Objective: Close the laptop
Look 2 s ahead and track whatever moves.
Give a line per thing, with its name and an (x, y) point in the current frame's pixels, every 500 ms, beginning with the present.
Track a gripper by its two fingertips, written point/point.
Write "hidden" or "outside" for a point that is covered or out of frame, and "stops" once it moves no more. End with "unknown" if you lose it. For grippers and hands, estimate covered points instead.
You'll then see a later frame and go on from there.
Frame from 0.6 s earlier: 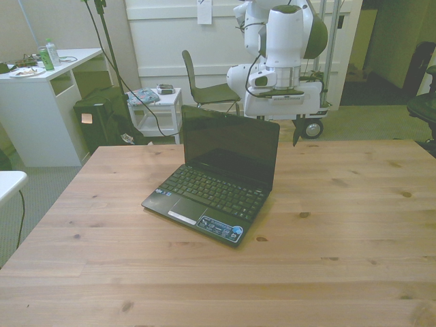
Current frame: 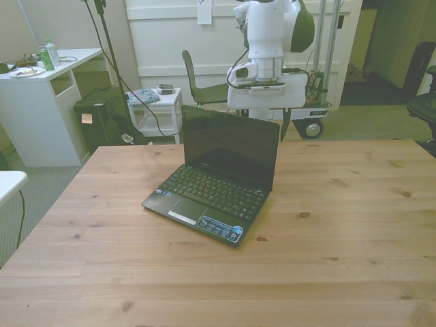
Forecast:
black laptop: (215, 177) (213, 178) (211, 179) (204, 187) (200, 196)
robot gripper: (247, 142)/(281, 142) (236, 136)/(264, 136) (225, 130)/(247, 130) (212, 139)/(222, 139) (201, 163)/(205, 163)

